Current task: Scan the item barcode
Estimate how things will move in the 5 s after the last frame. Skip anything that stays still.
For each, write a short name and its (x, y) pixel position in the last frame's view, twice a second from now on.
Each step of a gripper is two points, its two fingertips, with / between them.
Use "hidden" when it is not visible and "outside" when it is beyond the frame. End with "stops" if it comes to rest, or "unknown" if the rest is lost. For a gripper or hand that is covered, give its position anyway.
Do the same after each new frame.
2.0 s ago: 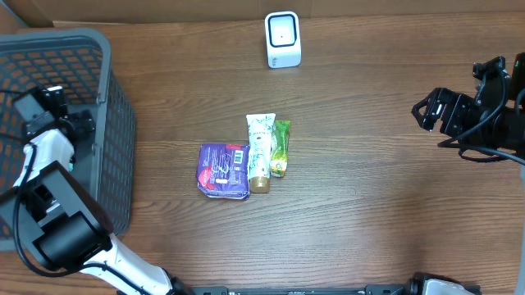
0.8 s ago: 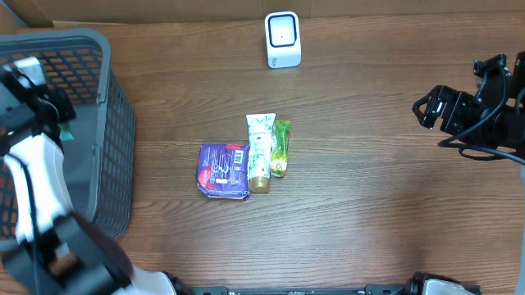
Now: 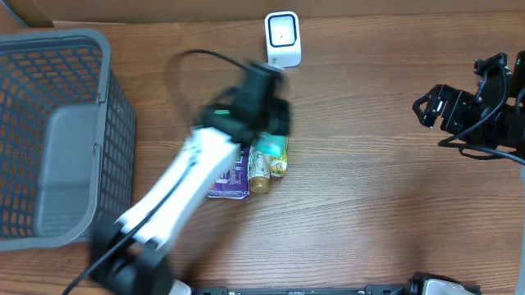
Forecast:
teal wipes packet: (267, 141) (286, 155) (305, 169) (316, 178) (316, 178) (314, 178) (317, 175) (322, 171) (326, 167) (330, 164) (336, 161)
robot's left gripper: (281, 114)/(283, 114) (307, 146)/(341, 152) (241, 75)/(285, 70) (193, 87)/(239, 76) stops
robot's right gripper: (415, 107)/(455, 123) (414, 107)/(455, 123) (408, 110)/(446, 126) (353, 147)/(383, 153) (335, 162)/(338, 163) (331, 173)/(334, 174) (350, 164)/(360, 166) (310, 164)/(331, 160) (298, 176)/(322, 167) (306, 185)/(328, 176) (320, 171)/(339, 166)

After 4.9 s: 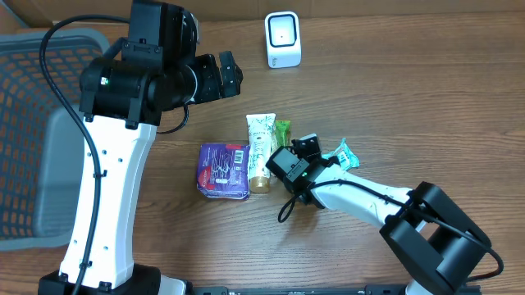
teal wipes packet: (333, 162) (349, 155) (349, 155) (349, 155) (348, 154) (346, 152) (364, 161) (394, 177) stops
robot's right gripper: (315, 175)/(337, 168) (333, 166)/(333, 166) (328, 153)/(328, 153) (362, 136)/(386, 149) (355, 144)/(378, 155) (351, 143)/(364, 149) (364, 154)/(365, 155) (416, 164)/(417, 165) (391, 159)/(401, 158) (357, 170)/(376, 167) (361, 171)/(382, 169)

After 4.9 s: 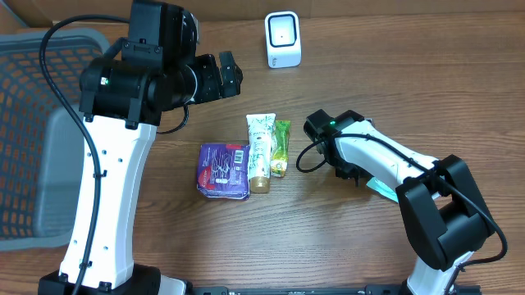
teal wipes packet: (391, 176) (392, 176) (395, 178) (362, 170) (323, 147) (320, 159) hidden hidden hidden hidden (311, 151)
robot's right gripper: (364, 170)/(384, 168) (365, 178)/(391, 176) (387, 175)/(387, 175) (339, 165)/(340, 165) (325, 147)/(325, 148) (332, 155)/(339, 159) (350, 158)/(362, 162) (304, 177)/(324, 168) (290, 185)/(309, 171) (294, 182)/(310, 169) (320, 169)/(321, 168)

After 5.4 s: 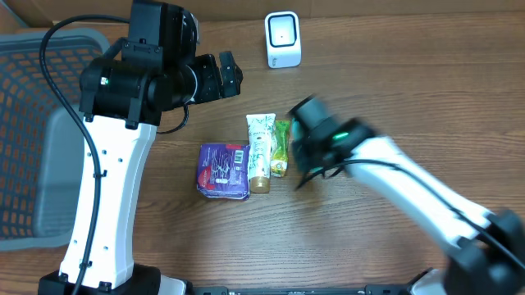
teal wipes packet: (303, 138) (327, 136) (326, 150) (330, 157) (332, 160) (332, 160) (339, 165) (351, 172) (352, 173) (351, 173) (342, 168)
robot's right gripper: (307, 152)/(308, 152) (327, 142)/(328, 142) (325, 154)/(325, 155) (333, 163)/(338, 167) (360, 168)/(371, 173) (340, 132)/(340, 132) (338, 150)/(338, 150) (361, 160)/(373, 164) (356, 163)/(368, 164) (365, 187)/(377, 190) (338, 184)/(349, 186)

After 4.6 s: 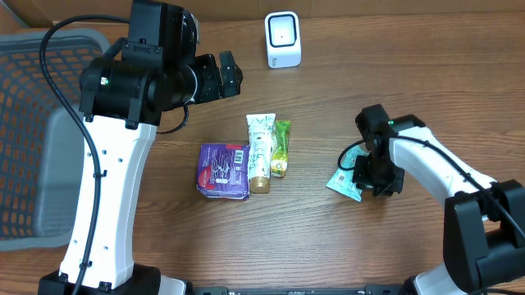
teal wipes packet: (350, 173) (340, 167) (342, 167) (343, 166) (339, 165) (334, 163) (339, 140) (361, 85) (379, 40) hidden hidden
robot's right gripper: (364, 190)/(375, 192) (335, 183)/(346, 185) (359, 145)/(383, 151) (354, 150)/(372, 152) (352, 156)/(369, 158) (347, 163)/(361, 165) (343, 162)/(344, 162) (370, 95)/(371, 95) (413, 20)/(413, 20) (410, 1)/(411, 1) outside

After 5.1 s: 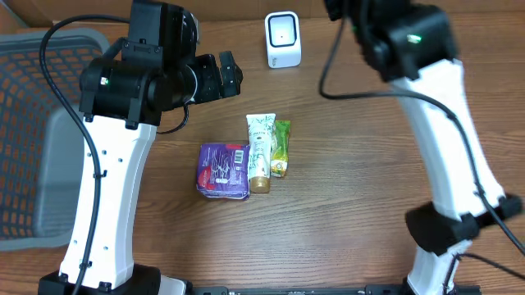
teal wipes packet: hidden hidden hidden hidden hidden hidden (355, 78) (383, 114) (399, 134) (403, 136) (404, 136)
robot's right gripper: outside outside outside (287, 5)/(287, 5) (290, 7)/(290, 7) (289, 17)/(289, 17) (366, 62)/(366, 62) (400, 120)/(400, 120) (402, 128)/(422, 139) (326, 126)/(348, 130) (277, 148)/(299, 147)

